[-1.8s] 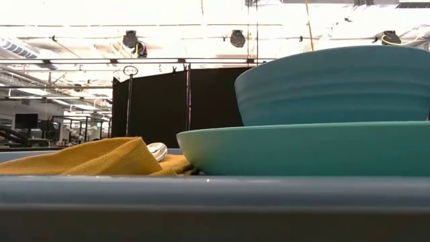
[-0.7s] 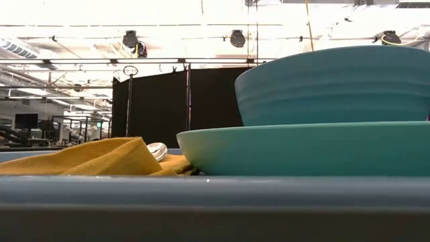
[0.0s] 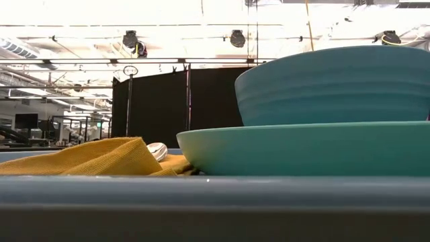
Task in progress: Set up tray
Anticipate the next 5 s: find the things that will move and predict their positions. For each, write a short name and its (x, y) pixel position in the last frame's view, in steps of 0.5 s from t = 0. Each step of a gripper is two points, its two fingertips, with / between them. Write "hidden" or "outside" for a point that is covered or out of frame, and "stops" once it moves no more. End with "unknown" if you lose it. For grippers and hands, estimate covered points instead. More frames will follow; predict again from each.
yellow-handled knife: hidden (165, 1) (157, 23) (152, 77) (152, 95) (153, 104) (154, 113) (159, 120) (163, 126) (165, 133) (165, 138)
robot's right gripper: outside outside outside (179, 7)/(179, 7) (178, 20)/(178, 20) (175, 42)/(175, 42) (178, 58)/(178, 58) (182, 71)/(182, 71) (188, 84)/(188, 84) (190, 90)/(190, 90) (187, 115)/(187, 115)

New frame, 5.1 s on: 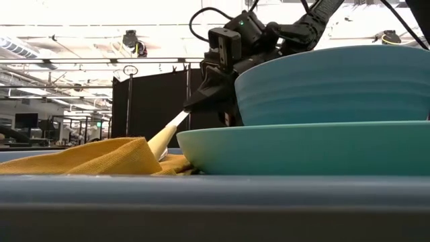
yellow-handled knife: (165, 139) (165, 143) (165, 146) (166, 149) (168, 150) (168, 151) (169, 155) (170, 160) stops
robot's right gripper: (188, 115)/(188, 116) (192, 122)/(192, 122) (195, 128)/(195, 128) (194, 126)/(194, 127) (193, 125)/(196, 131) (193, 123)/(196, 132) (192, 122)/(196, 133) (192, 122)/(196, 132) (184, 88)/(186, 100) outside outside

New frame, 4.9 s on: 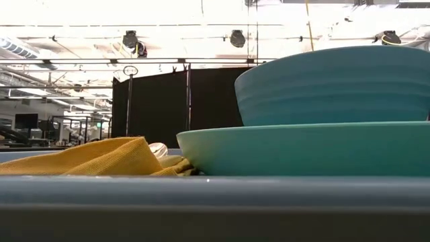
robot's left gripper: outside outside outside outside (67, 24)/(66, 24) (71, 47)/(70, 45) stops
robot's right gripper: outside outside outside outside (379, 25)/(379, 25) (382, 53)/(382, 53) (381, 46)/(381, 46) stops

